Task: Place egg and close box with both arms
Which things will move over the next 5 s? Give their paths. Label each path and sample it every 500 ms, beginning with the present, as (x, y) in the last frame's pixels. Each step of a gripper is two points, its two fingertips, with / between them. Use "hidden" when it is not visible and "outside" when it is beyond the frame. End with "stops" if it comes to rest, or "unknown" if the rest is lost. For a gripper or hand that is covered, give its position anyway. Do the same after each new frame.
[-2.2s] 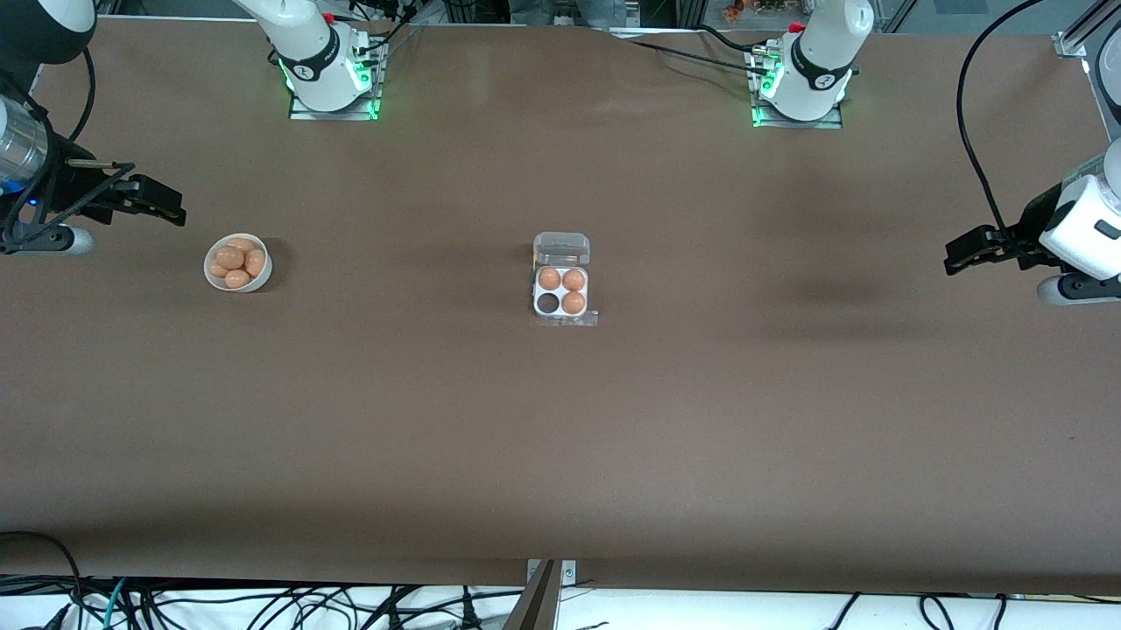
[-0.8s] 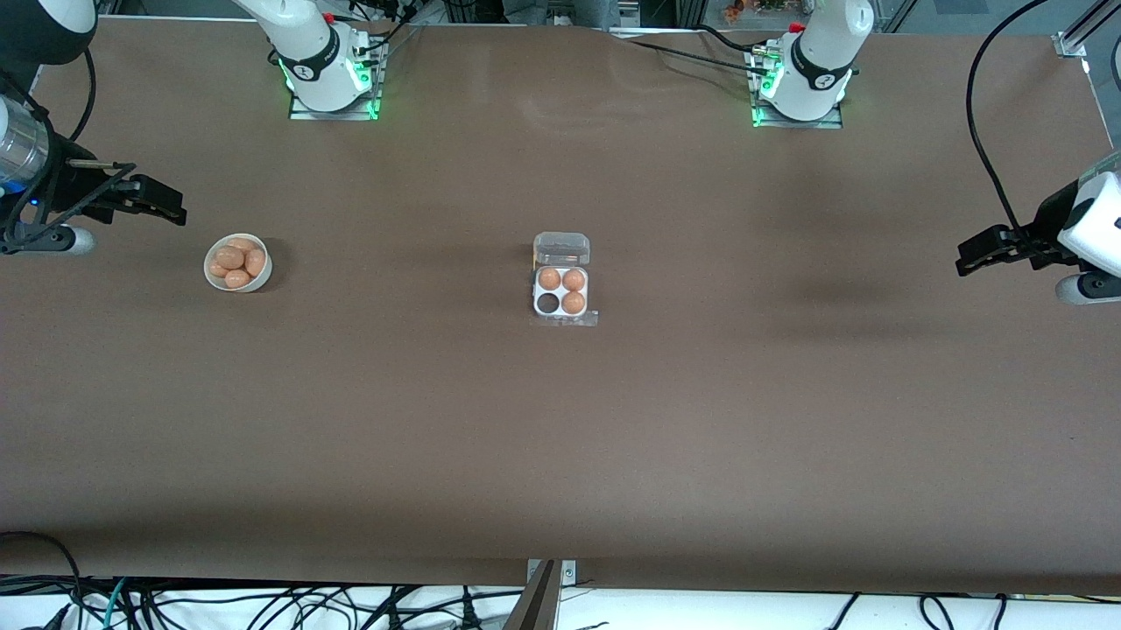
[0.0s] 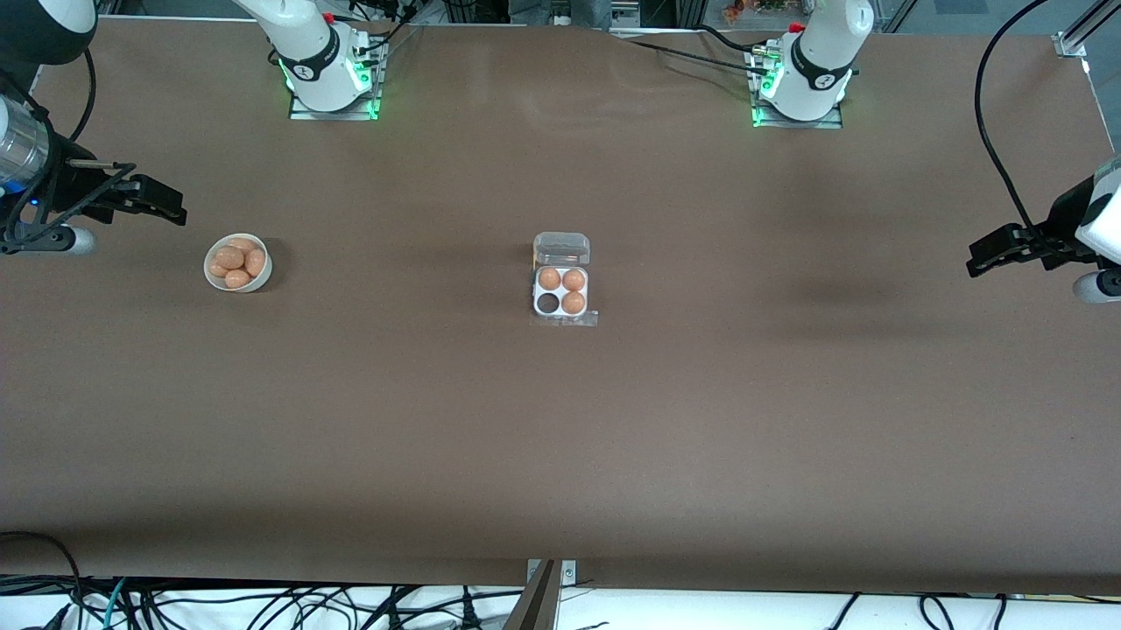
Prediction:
robot's right gripper: (114, 217)/(181, 219) (114, 217)/(181, 219) (114, 216)/(181, 219) (126, 226)/(191, 228) (168, 268)/(223, 267) (185, 265)/(235, 262) (201, 264)/(249, 261) (207, 264)/(253, 260) (220, 264)/(246, 261) (222, 264)/(245, 262) (213, 268)/(237, 266)

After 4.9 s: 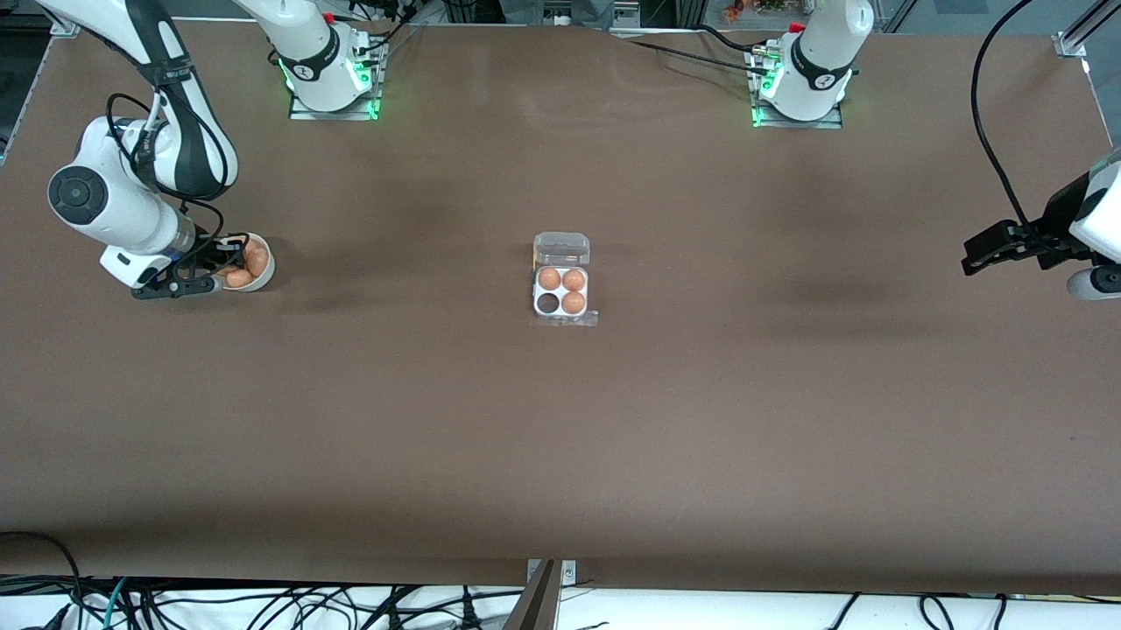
brown egg: (229, 257) (252, 265) hidden hidden hidden hidden (551, 301) stops
robot's left gripper: (968, 268)/(1038, 262) (968, 267)/(1038, 261) (968, 267)/(1038, 261) (968, 267)/(1038, 261) (968, 266)/(1037, 260) (967, 266)/(1037, 260) (967, 266)/(1037, 260) (967, 266)/(1037, 260) (967, 266)/(1037, 260) (878, 246)/(947, 248) (700, 199)/(739, 200)
robot's right gripper: (215, 267)/(238, 264) (215, 275)/(240, 273) (309, 300)/(334, 300) (419, 299)/(443, 302) (498, 295)/(521, 300) (534, 298)/(556, 304) (537, 297)/(558, 303) (532, 296)/(561, 304) (521, 300)/(565, 312) (472, 327)/(519, 338) (405, 337)/(456, 345)

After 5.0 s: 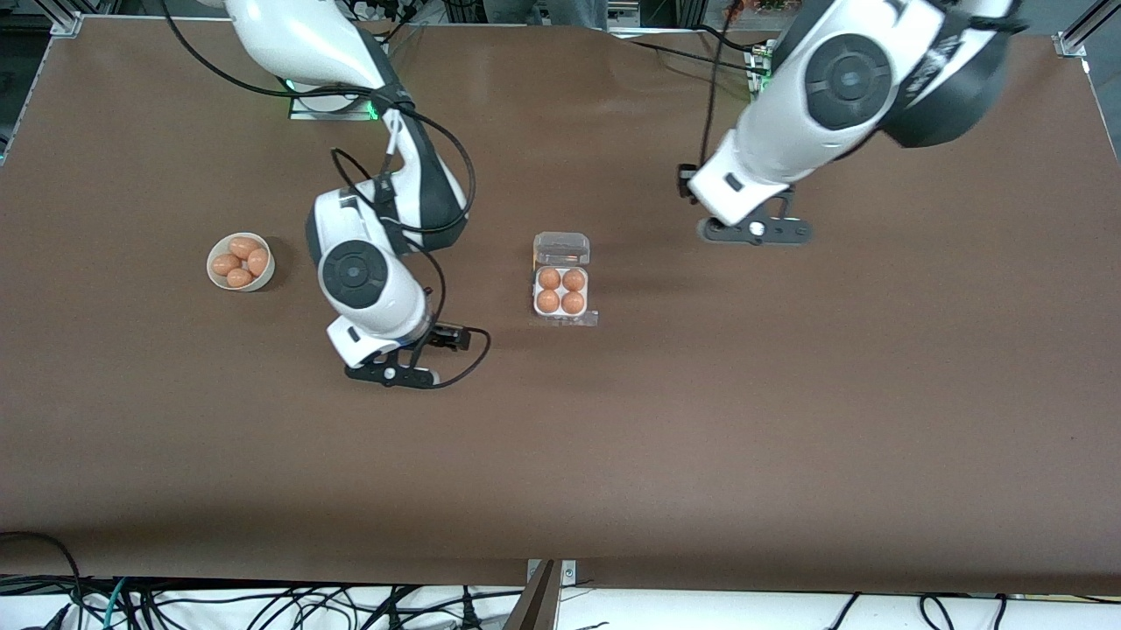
robot's left gripper: (693, 196)/(728, 197) (626, 169)/(633, 169) (598, 183)/(598, 183) (565, 193)/(566, 193) (560, 210)/(561, 210) (566, 226)/(566, 226) (565, 236)/(566, 236) (567, 252)/(567, 252) (595, 289)/(597, 289) (699, 337)/(738, 335) (787, 364)/(850, 361)
robot's right gripper: (401, 338)/(452, 346) (359, 332)/(413, 335) (265, 295)/(323, 294) (154, 233)/(221, 231) (100, 216)/(170, 215) (113, 224)/(182, 222) stops

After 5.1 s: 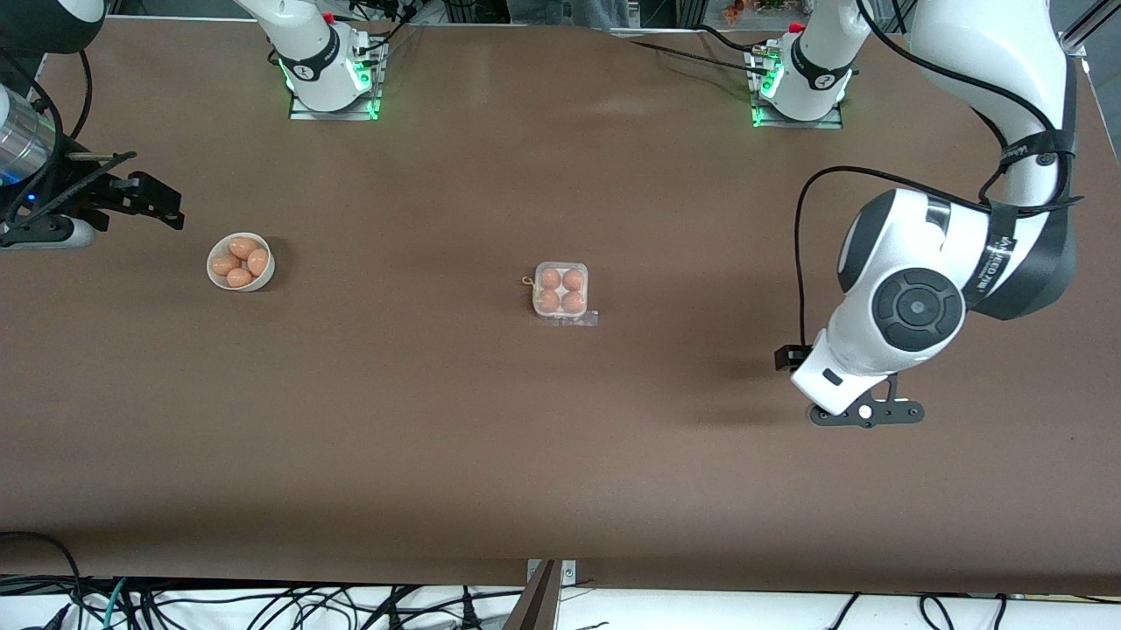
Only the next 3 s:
robot's left gripper: (794, 365)/(856, 361) (882, 361)/(953, 365) (951, 336)/(1022, 336) (953, 322)/(1020, 320) (955, 321)/(1023, 318) (932, 321)/(999, 320) (941, 312)/(1010, 311)

